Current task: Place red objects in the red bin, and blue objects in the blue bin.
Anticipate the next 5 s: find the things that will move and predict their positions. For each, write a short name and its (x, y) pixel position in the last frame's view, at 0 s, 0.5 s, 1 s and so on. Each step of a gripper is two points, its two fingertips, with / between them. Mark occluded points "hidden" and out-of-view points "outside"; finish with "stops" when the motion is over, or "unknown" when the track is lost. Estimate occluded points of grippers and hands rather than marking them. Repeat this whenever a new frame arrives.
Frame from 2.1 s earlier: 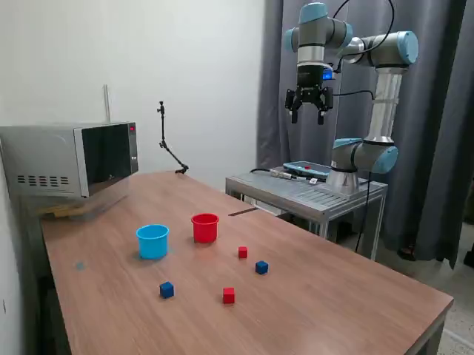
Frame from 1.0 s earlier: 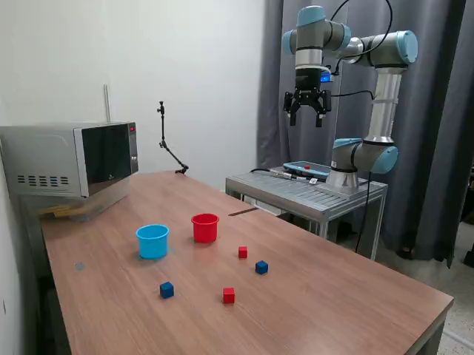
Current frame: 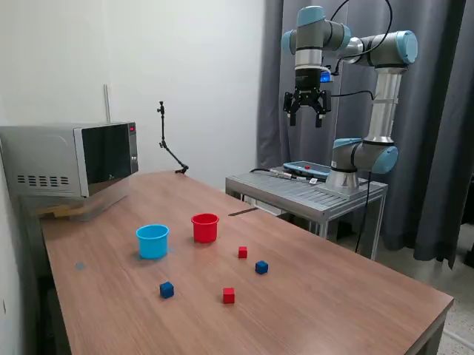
gripper: (294, 126)/(318, 127) (294, 126)/(318, 127) (294, 126)/(318, 127) (293, 127)/(318, 128) (292, 127)/(316, 128) (272, 126)/(296, 128) (232, 129)/(255, 131) (198, 142)/(218, 146) (193, 178)/(213, 185) (191, 213)/(212, 223) (183, 232)/(204, 241)

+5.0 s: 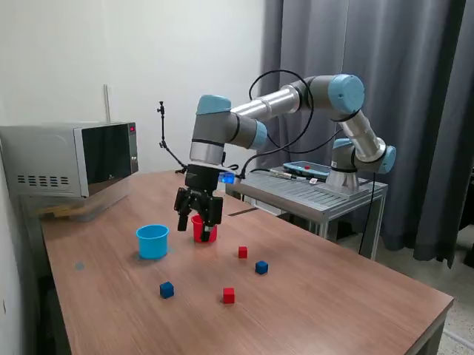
gripper: (183, 232)/(204, 241) (175, 250)/(195, 261) (172, 259)/(192, 271) (173, 271)/(192, 283) (171, 271)/(191, 284) (170, 272)/(192, 284) (168, 271)/(190, 284) (158, 270)/(178, 282) (156, 271)/(176, 283) (159, 275)/(179, 288) (162, 281)/(183, 294)

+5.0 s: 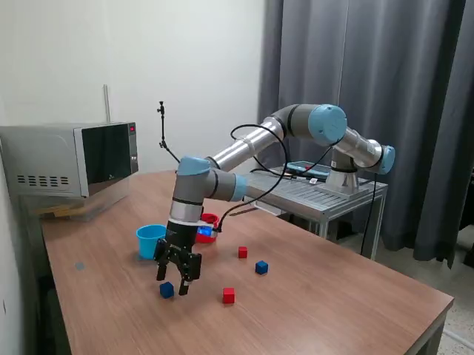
blue cube: (167, 290) (167, 290) (167, 290) (165, 287) (161, 266) (154, 249) (152, 236) (151, 221) (151, 210) (149, 207) (152, 212)
gripper: (162, 281)/(183, 294) (162, 284)/(183, 297) (171, 296)/(171, 296) (168, 292)/(168, 292) (161, 268)/(161, 268) (157, 253)/(157, 253) (148, 236)/(148, 236) (153, 221)/(153, 221) (150, 212)/(150, 212) (149, 211)/(149, 211) (153, 215)/(153, 215)

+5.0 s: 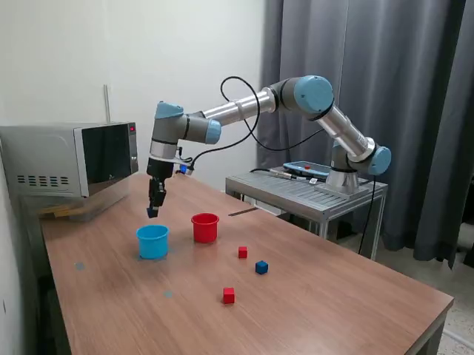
gripper: (153, 215)/(153, 215) (154, 217)/(154, 217) (154, 212)/(157, 219) (157, 212)/(163, 222) (188, 213)/(199, 224) (229, 212)/(245, 223) (254, 223)/(272, 236) (262, 231)/(281, 244) (267, 242)/(285, 254) (268, 252)/(288, 264) (266, 257)/(286, 268)

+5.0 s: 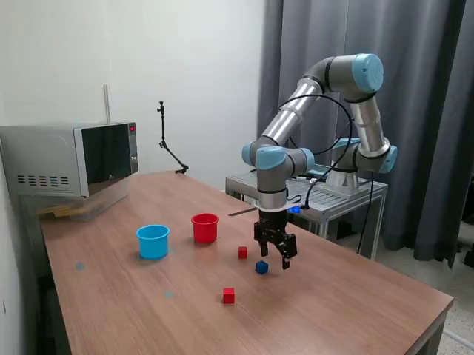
blue cube: (261, 267) (261, 267) (261, 267) (260, 266) (256, 264) (247, 256) (230, 238) (214, 220) (201, 202) (188, 185) (178, 188)
gripper: (266, 257)/(286, 268) (259, 258)/(278, 270) (253, 260)/(273, 271) (255, 267)/(262, 270) (255, 269)/(255, 269) (247, 262)/(247, 262) (227, 242)/(227, 242) (208, 219)/(208, 219) (196, 197)/(196, 197) (184, 181)/(184, 181) (170, 190)/(170, 190)

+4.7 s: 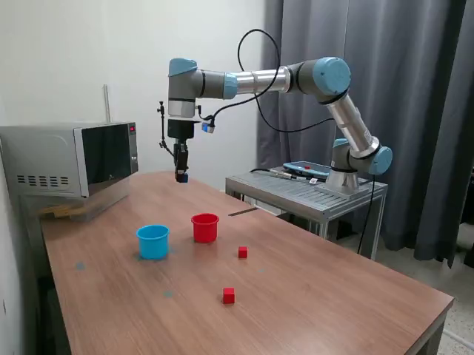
blue cube: (183, 177) (174, 195) (169, 206) (166, 215) (164, 219) (161, 219) (160, 220) hidden hidden hidden hidden
gripper: (179, 181)/(179, 181) (168, 198)/(168, 198) (166, 210)/(166, 210) (163, 219)/(163, 219) (161, 223)/(161, 223) (159, 223)/(159, 223) (157, 223)/(157, 223) (157, 215)/(158, 224) (167, 207)/(170, 216) (190, 210)/(199, 220) (212, 215)/(216, 226)

